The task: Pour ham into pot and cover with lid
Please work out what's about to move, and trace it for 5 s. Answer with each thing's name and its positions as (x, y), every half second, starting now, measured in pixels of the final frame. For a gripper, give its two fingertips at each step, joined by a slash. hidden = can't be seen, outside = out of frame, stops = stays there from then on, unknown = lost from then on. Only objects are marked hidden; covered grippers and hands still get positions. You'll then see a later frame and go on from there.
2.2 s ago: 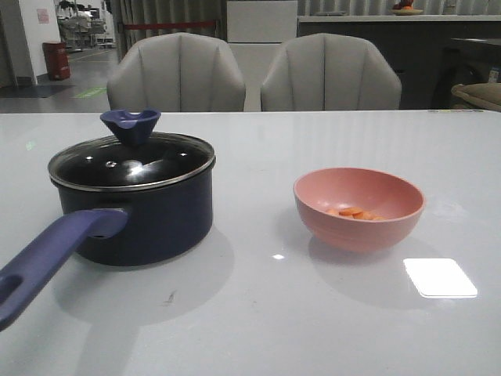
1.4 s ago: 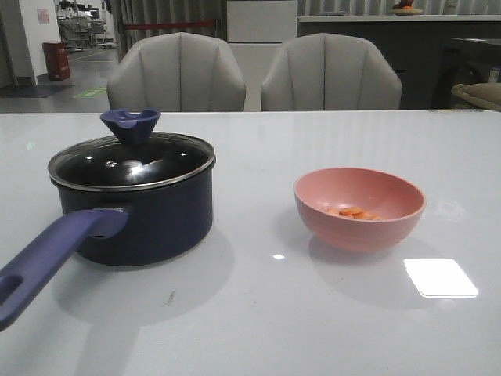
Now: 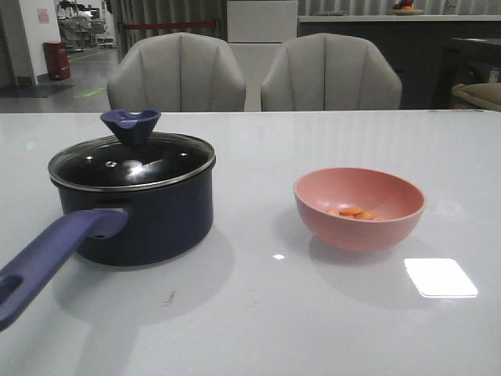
glass lid with blue knob: (132, 157) (132, 157) (132, 157) (132, 157) (132, 157) (131, 157) (113, 134) (94, 111) (24, 83) (4, 162) (4, 216)
robot's left gripper: outside outside outside (65, 37)/(125, 34) (138, 84)/(191, 86) (150, 115)/(203, 116) (161, 122)/(200, 122) (145, 90)/(184, 90) outside/(28, 38) outside outside

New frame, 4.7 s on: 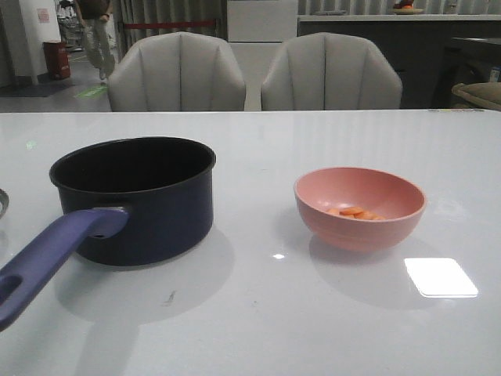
glass lid with blue knob: (2, 203) (5, 226) stops
pink bowl: (359, 208) (359, 208) (359, 208) (359, 208) (359, 208) (359, 208) (359, 208) (359, 208) (358, 204) (350, 181) (305, 148)
orange ham slices: (355, 217) (355, 217) (355, 217) (355, 217) (355, 217) (355, 217) (355, 217) (355, 217) (353, 212) (345, 190) (300, 162)
robot's left gripper: outside outside outside/(2, 178) outside outside outside outside outside stops
robot's right gripper: outside outside outside outside outside outside outside outside (428, 154)/(483, 158) (392, 203)/(413, 205) (349, 116)/(364, 117)

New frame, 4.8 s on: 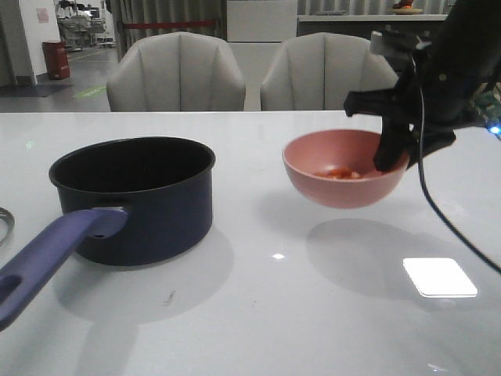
pink bowl: (346, 168) (248, 120) (151, 72) (130, 89) (126, 77) (187, 64) (290, 72) (340, 156) (345, 209) stops
orange ham slices: (340, 177) (245, 143) (149, 108) (138, 144) hidden hidden hidden hidden hidden hidden hidden
robot's right gripper: (379, 159)/(394, 161) (250, 83)/(263, 83) (175, 56)/(189, 56) (145, 53)/(157, 41) (161, 60)/(174, 52) (175, 55)/(190, 56) (327, 70)/(342, 72) (378, 164)/(394, 165) (377, 203)/(411, 203) (389, 111)/(434, 109) (494, 41)/outside

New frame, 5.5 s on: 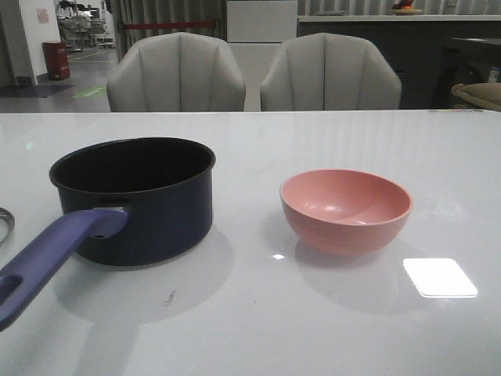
glass lid with blue knob: (5, 226) (5, 226) (5, 226) (5, 226) (5, 226) (4, 225) (4, 210) (9, 146) (43, 119) (114, 143) (123, 148)
robot's left gripper: outside outside outside outside outside outside outside outside (91, 75)/(127, 71) (150, 114)/(184, 113) (159, 120)/(193, 118)

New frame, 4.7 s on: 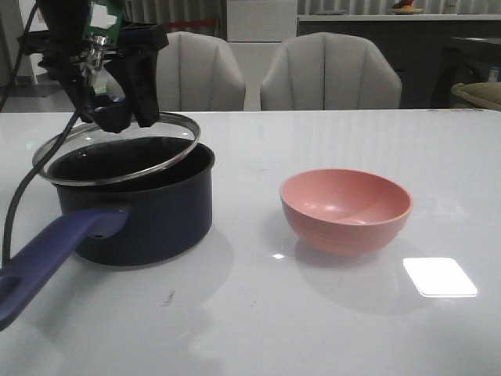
glass lid with blue knob: (117, 144) (127, 150) (128, 152) (130, 157) stops
robot's left gripper: (152, 116)/(186, 115) (164, 121)/(197, 119) (163, 123)/(200, 120) (164, 118)/(204, 115) outside outside outside outside outside outside outside

